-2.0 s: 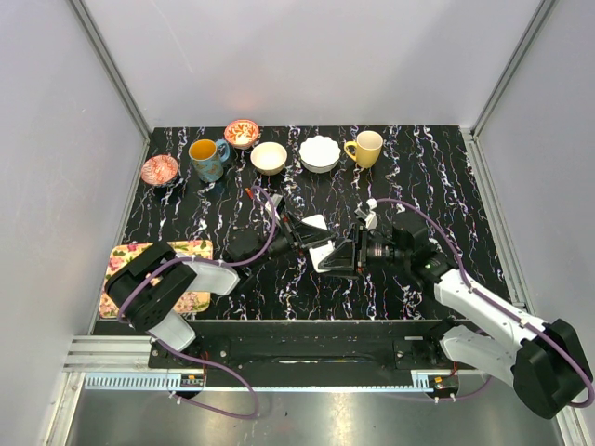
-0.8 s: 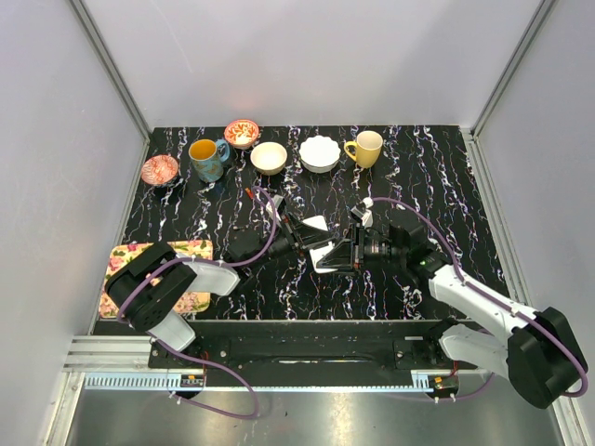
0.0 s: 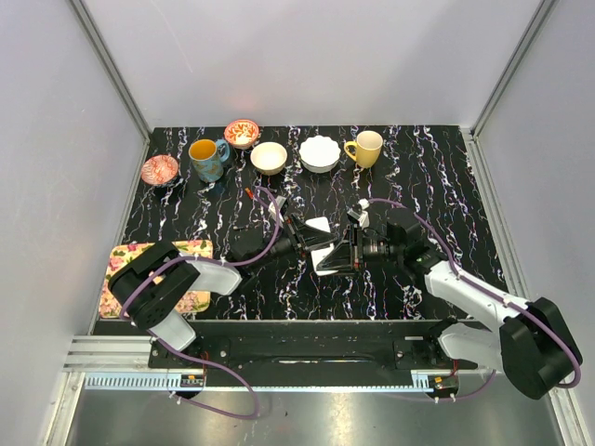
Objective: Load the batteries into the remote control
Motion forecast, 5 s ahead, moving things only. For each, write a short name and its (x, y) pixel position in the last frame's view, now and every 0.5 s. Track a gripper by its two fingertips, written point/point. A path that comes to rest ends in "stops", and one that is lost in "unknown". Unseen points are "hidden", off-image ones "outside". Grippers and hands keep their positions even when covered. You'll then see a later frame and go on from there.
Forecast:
white remote control: (322, 246) (323, 244) (323, 248) (324, 252) (321, 253) (318, 253) (315, 250) (312, 244) (311, 240) stops
white battery cover: (324, 265) (324, 263) (325, 268) (328, 271) (326, 272) (324, 272) (322, 268) (320, 262) (320, 257) stops
robot's left gripper: (338, 240)/(338, 238) (340, 238)/(340, 236) (340, 242)/(340, 239) (339, 250)/(339, 248) (337, 250)/(336, 247) (331, 250)/(330, 248) (329, 247)/(328, 245) (323, 240)/(323, 238) (322, 234)/(323, 232) stops
robot's right gripper: (318, 269)/(319, 272) (317, 266)/(318, 270) (318, 271)/(320, 273) (321, 276)/(323, 278) (321, 276)/(322, 278) (318, 267)/(322, 272) (317, 262)/(325, 271) (321, 248)/(339, 256) (319, 256)/(346, 251) (316, 258)/(345, 250) (315, 260)/(340, 252)

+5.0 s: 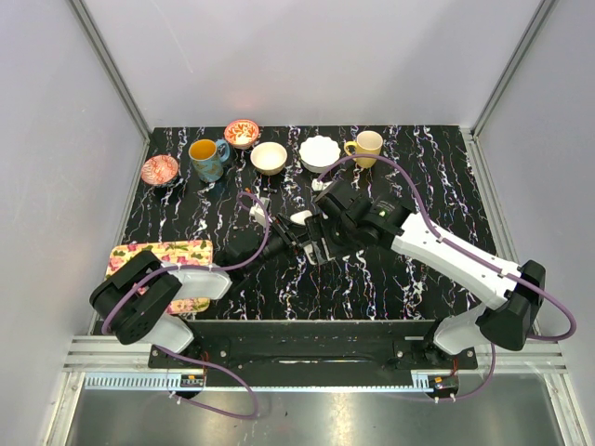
robot's right gripper: (315, 260)/(340, 252) (315, 260)/(338, 252) (317, 259)/(334, 253) stops

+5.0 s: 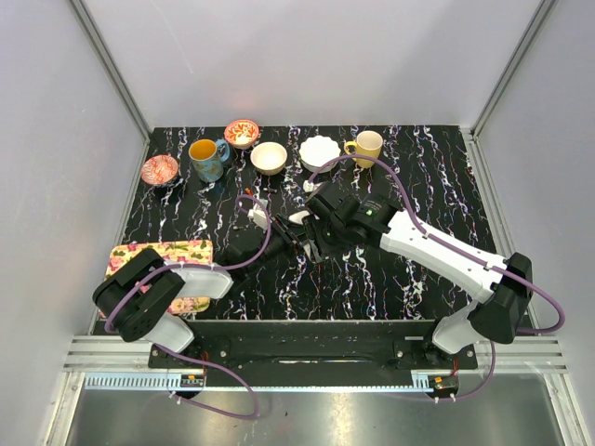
white remote control: (309, 237) (311, 238) (311, 238) (307, 234) (285, 239) (279, 253) (279, 258) (273, 252) (267, 248) stops
white battery cover: (316, 254) (318, 256) (323, 276) (321, 291) (321, 291) (321, 291) (321, 291) (321, 291) (321, 291) (320, 291) hidden
robot's left gripper: (322, 233)/(323, 230) (324, 233)/(325, 230) (325, 232)/(325, 229) (320, 227)/(320, 225) (296, 233)/(297, 230) (291, 249)/(292, 247) (292, 258)/(292, 255) (286, 246)/(286, 245) (278, 242)/(278, 240) stops
robot's right gripper: (314, 258)/(330, 253) (314, 259)/(332, 253) (312, 259)/(332, 252) (310, 254)/(332, 247) (336, 281)/(357, 277) (330, 271)/(353, 270) (334, 271)/(360, 269) (325, 284)/(352, 276) (315, 303)/(342, 288) (312, 301)/(335, 285) (312, 302)/(332, 287)

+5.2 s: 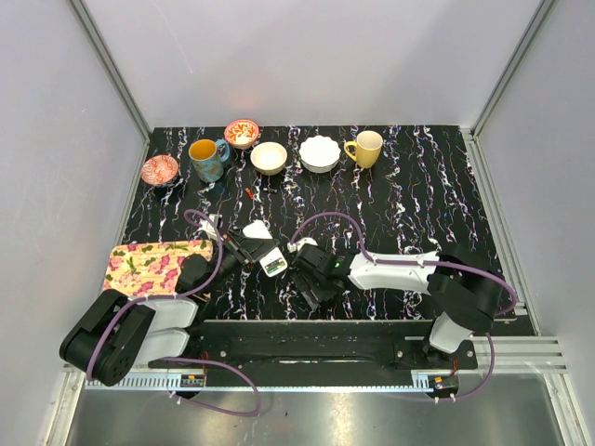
white remote control: (265, 248) (265, 248) (265, 248) (281, 240) (301, 230) (309, 236) (316, 245) stops
robot's left gripper: (278, 242)/(278, 241) (278, 243)/(278, 241) (278, 242)/(278, 241) (288, 240)/(288, 238) (319, 225)/(319, 223) (321, 231)/(322, 228) (326, 239)/(327, 236) (328, 242)/(329, 239) stops
robot's right gripper: (312, 302)/(331, 288) (315, 299)/(331, 288) (316, 298)/(330, 289) (326, 287)/(342, 280) (325, 268)/(342, 258) (326, 273)/(342, 263) (321, 270)/(336, 261) stops

